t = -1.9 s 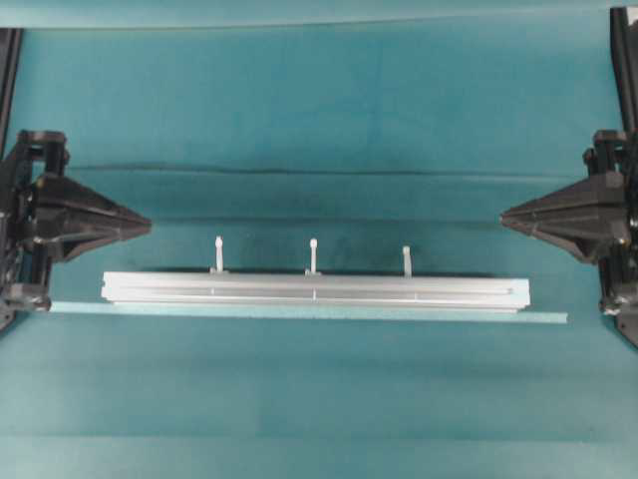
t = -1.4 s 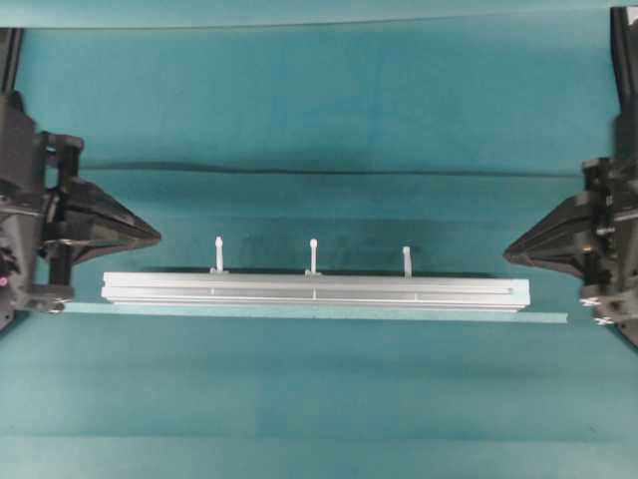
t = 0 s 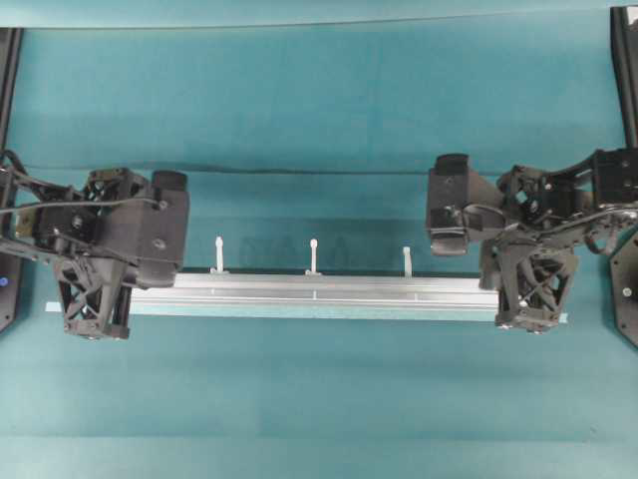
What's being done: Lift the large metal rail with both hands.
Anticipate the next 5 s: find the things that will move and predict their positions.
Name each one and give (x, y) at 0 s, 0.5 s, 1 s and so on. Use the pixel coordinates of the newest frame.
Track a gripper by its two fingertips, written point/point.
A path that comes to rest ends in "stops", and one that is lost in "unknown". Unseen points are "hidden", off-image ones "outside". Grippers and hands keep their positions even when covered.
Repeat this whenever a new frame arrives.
large metal rail: (316, 292) (316, 292) (316, 292) (316, 292) (316, 292) (316, 292) (316, 292) (313, 288) (301, 273) (299, 252) (297, 225)
left gripper: (145, 271)/(145, 259) (169, 310)/(170, 246) (181, 313)/(183, 250) (190, 313)/(192, 252) (194, 312)/(196, 254) (197, 311)/(199, 260) (197, 303)/(199, 274) (191, 301)/(193, 269) (168, 288)/(170, 250) (152, 270)/(154, 226) (133, 247)/(135, 195)
right gripper: (480, 277)/(480, 263) (458, 306)/(458, 244) (440, 310)/(440, 248) (434, 323)/(434, 262) (431, 329)/(431, 269) (427, 322)/(428, 272) (425, 308)/(425, 279) (424, 306)/(424, 275) (426, 294)/(426, 256) (438, 277)/(438, 233) (458, 255)/(458, 203)

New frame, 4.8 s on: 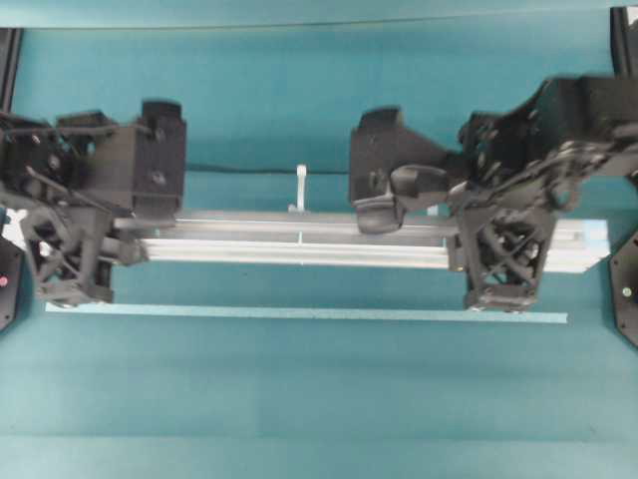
large metal rail: (302, 239) (290, 208) (308, 186) (314, 179) (315, 183) (317, 188) (318, 199) (319, 232) (319, 266) (312, 276) (314, 282)
left gripper: (147, 258)/(149, 212) (118, 232)/(120, 175) (122, 209)/(122, 146) (128, 202)/(127, 137) (134, 206)/(134, 143) (141, 210)/(141, 150) (151, 220)/(151, 163) (173, 249)/(174, 202) (194, 277)/(196, 242) (198, 289)/(200, 255) (204, 295)/(206, 263)
right gripper: (448, 266)/(448, 219) (470, 240)/(470, 183) (490, 226)/(492, 162) (490, 222)/(493, 158) (490, 224)/(493, 161) (490, 226)/(493, 164) (486, 234)/(488, 175) (464, 262)/(465, 213) (442, 289)/(443, 252) (424, 297)/(426, 263) (422, 301)/(423, 269)

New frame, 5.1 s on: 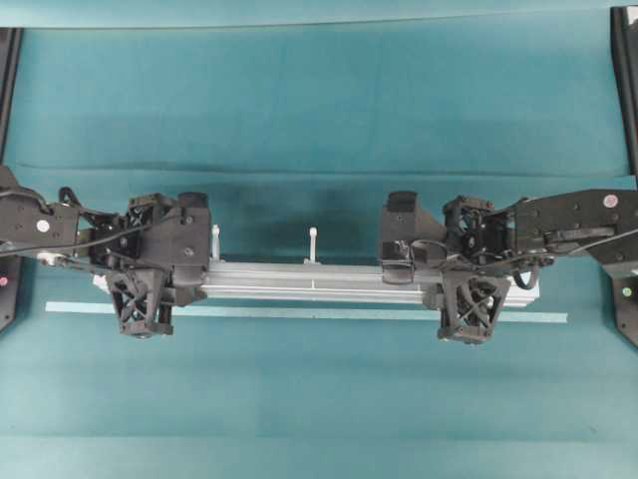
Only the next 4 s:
left gripper: (205, 296)/(207, 264) (209, 301)/(211, 271) (210, 304)/(212, 274) (211, 306)/(213, 275) (209, 306)/(211, 275) (207, 306)/(209, 275) (208, 307)/(210, 275) (198, 317)/(202, 264) (192, 323)/(197, 257)
right gripper: (423, 302)/(424, 270) (421, 308)/(422, 277) (421, 309)/(422, 279) (422, 309)/(423, 279) (421, 309)/(422, 279) (420, 309)/(421, 279) (420, 309)/(421, 279) (431, 319)/(431, 269) (438, 324)/(438, 262)

